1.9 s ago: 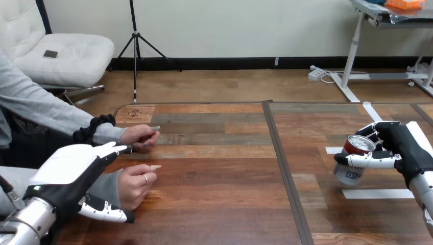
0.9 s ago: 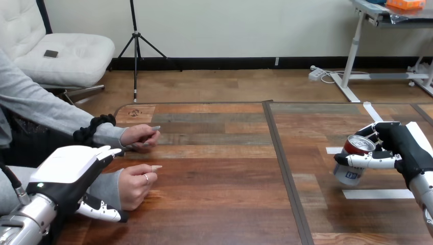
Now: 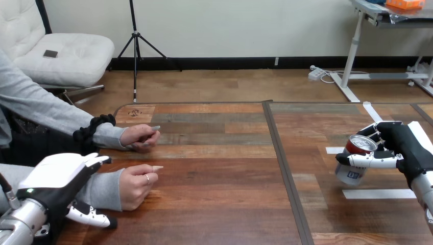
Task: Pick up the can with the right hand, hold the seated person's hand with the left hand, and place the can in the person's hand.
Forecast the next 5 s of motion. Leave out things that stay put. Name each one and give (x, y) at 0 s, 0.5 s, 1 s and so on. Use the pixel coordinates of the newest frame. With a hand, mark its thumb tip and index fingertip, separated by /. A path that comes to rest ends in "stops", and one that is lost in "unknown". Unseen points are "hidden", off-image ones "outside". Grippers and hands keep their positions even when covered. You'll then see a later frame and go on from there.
left robot hand: (114, 224)/(110, 160) (106, 221)/(101, 157) (99, 222)/(95, 156) (94, 222)/(95, 162) (90, 223)/(95, 169) (90, 222)/(96, 171) (90, 221)/(96, 171) (91, 220)/(97, 171) (92, 217)/(96, 172) (94, 214)/(96, 173) (96, 213)/(98, 172)
human hand (silver ring) on the right: (161, 167)/(153, 181) (162, 168)/(154, 181) (162, 168)/(154, 181) (162, 168)/(154, 182) (162, 168)/(154, 182) (163, 169)/(154, 182) (164, 169)/(155, 182) (164, 169)/(155, 182) (166, 170)/(157, 183) (167, 172)/(158, 185) (169, 174)/(160, 186)

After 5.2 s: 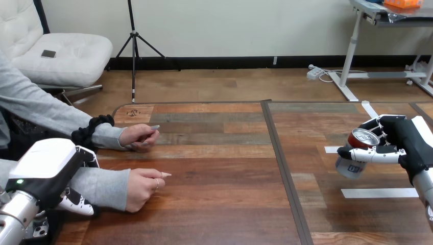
left robot hand: (97, 213)/(98, 171) (99, 210)/(99, 170) (103, 206)/(103, 166) (107, 199)/(105, 158) (110, 191)/(106, 150) (113, 185)/(108, 143) (117, 182)/(111, 141) (123, 180)/(116, 139) (130, 175)/(122, 135) (138, 171)/(128, 132) (146, 169)/(134, 132)
human hand (silver ring) on the right: (170, 175)/(160, 187) (170, 175)/(162, 187) (174, 173)/(169, 188) (178, 166)/(177, 181) (182, 155)/(184, 168) (186, 148)/(190, 158) (189, 144)/(192, 152) (195, 141)/(199, 150) (202, 133)/(214, 151) (207, 123)/(231, 153) (212, 121)/(240, 156)

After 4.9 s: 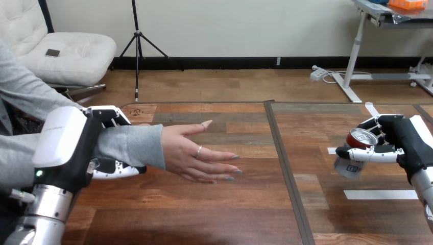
red and white drink can: (355, 153) (353, 150) (350, 152) (343, 152) (324, 150) (308, 148) (295, 144) (284, 143) (275, 145) (267, 139) (256, 136)
left robot hand: (145, 169)/(133, 131) (151, 169)/(137, 133) (158, 167)/(145, 133) (164, 170)/(150, 134) (168, 172)/(154, 136) (171, 174)/(157, 137) (171, 175)/(157, 138) (171, 176)/(157, 138) stops
right robot hand: (336, 151)/(355, 128) (334, 149)/(353, 126) (330, 151)/(348, 128) (324, 151)/(342, 127) (306, 150)/(323, 125) (290, 148)/(306, 122) (278, 145)/(292, 119) (267, 146)/(279, 120) (258, 149)/(270, 120) (251, 144)/(262, 114) (240, 143)/(250, 111)
human hand (silver ring) on the right: (211, 121)/(239, 157) (215, 122)/(242, 153) (223, 124)/(249, 148) (231, 126)/(257, 151) (234, 127)/(261, 157) (235, 126)/(264, 162) (232, 125)/(266, 164) (230, 126)/(267, 168) (229, 128)/(267, 171) stops

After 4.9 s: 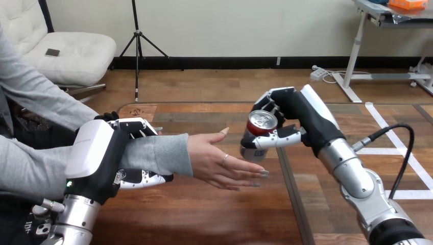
red and white drink can: (258, 136) (248, 137) (238, 134) (234, 132) (234, 130) stops
right robot hand: (242, 143)/(252, 111) (232, 144)/(242, 112) (225, 144)/(232, 109) (221, 142)/(226, 107) (220, 142)/(225, 106) (219, 141)/(224, 106) (219, 141)/(223, 107) (218, 141)/(222, 108) (216, 137)/(221, 107) (214, 130)/(220, 105) (212, 123)/(219, 104)
human hand (silver ring) on the right: (228, 128)/(268, 173) (227, 127)/(269, 172) (226, 126)/(269, 170) (224, 124)/(268, 169) (222, 123)/(266, 169) (221, 122)/(253, 157) (221, 123)/(247, 150) (221, 125)/(247, 149) (221, 126)/(247, 146) (222, 127)/(248, 142) (223, 129)/(249, 138)

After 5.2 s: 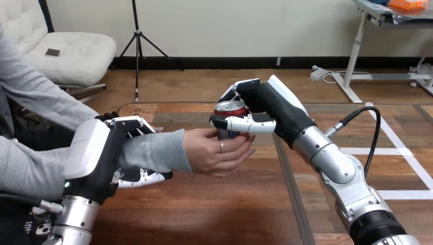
red and white drink can: (231, 127) (232, 130) (233, 133) (234, 133) (234, 133) (234, 133) (234, 133) (233, 135) (233, 141) (231, 139) (223, 139)
left robot hand: (171, 175)/(156, 137) (171, 175)/(156, 138) (171, 176)/(156, 138) (171, 176)/(156, 138) (171, 176)/(156, 138) (171, 176)/(156, 138) (171, 176)/(156, 138) (172, 178)/(158, 139) (177, 183)/(162, 135) (188, 177)/(166, 125) (196, 164)/(175, 118)
right robot hand: (211, 120)/(219, 103) (212, 111)/(216, 106) (213, 103)/(213, 108) (218, 99)/(208, 99) (224, 95)/(203, 90) (229, 88)/(211, 70) (238, 80)/(221, 55) (248, 71)/(229, 44) (257, 62)/(236, 40) (262, 67)/(239, 48) (269, 69)/(244, 51)
human hand (silver ring) on the right: (223, 129)/(249, 136) (224, 131)/(250, 138) (225, 133)/(251, 140) (225, 133)/(251, 140) (225, 133)/(251, 141) (225, 132)/(251, 140) (225, 133)/(250, 141) (225, 135)/(250, 144) (225, 141)/(249, 149) (223, 139)/(247, 146) (216, 138)/(240, 146)

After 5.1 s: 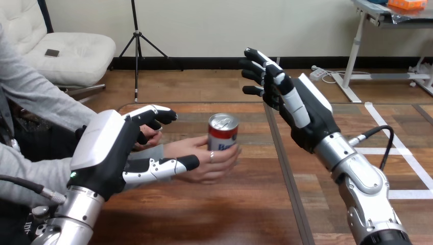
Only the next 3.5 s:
red and white drink can: (222, 139) (208, 152) (188, 162) (176, 162) (165, 162) (158, 163) stops
left robot hand: (198, 161)/(177, 117) (192, 155)/(173, 115) (177, 146)/(179, 108) (170, 149)/(167, 111) (162, 152)/(155, 114) (158, 153)/(150, 119) (160, 146)/(158, 121) (162, 145)/(160, 120)
right robot hand: (271, 69)/(245, 51) (277, 73)/(247, 58) (302, 93)/(259, 67) (319, 114)/(271, 82) (336, 135)/(283, 97) (345, 151)/(289, 112) (347, 154)/(287, 118) (351, 153)/(287, 118)
human hand (silver ring) on the right: (214, 137)/(238, 146) (200, 152)/(223, 158) (181, 163)/(203, 171) (169, 162)/(190, 170) (157, 162)/(177, 168) (150, 161)/(170, 167) stops

